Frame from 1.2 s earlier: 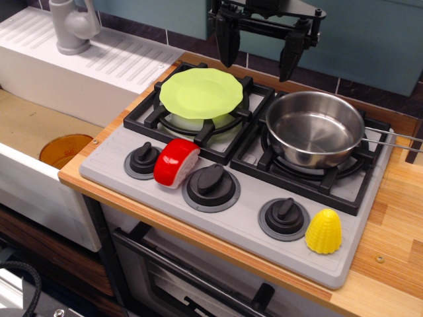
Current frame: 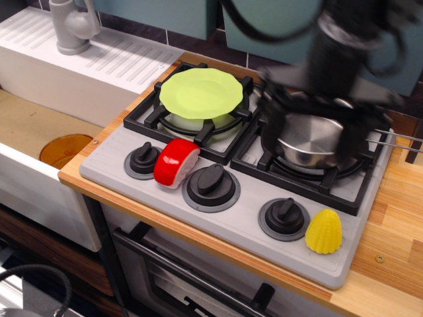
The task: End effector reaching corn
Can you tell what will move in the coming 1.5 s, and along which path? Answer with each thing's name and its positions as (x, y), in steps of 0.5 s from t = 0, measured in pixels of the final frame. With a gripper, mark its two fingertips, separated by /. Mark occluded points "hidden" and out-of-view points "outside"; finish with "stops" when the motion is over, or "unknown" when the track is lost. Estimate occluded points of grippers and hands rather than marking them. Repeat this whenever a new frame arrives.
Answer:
black two-finger gripper: (270, 148)/(342, 166) (319, 219)/(390, 230) (334, 246)/(403, 259) (305, 238)/(371, 253)

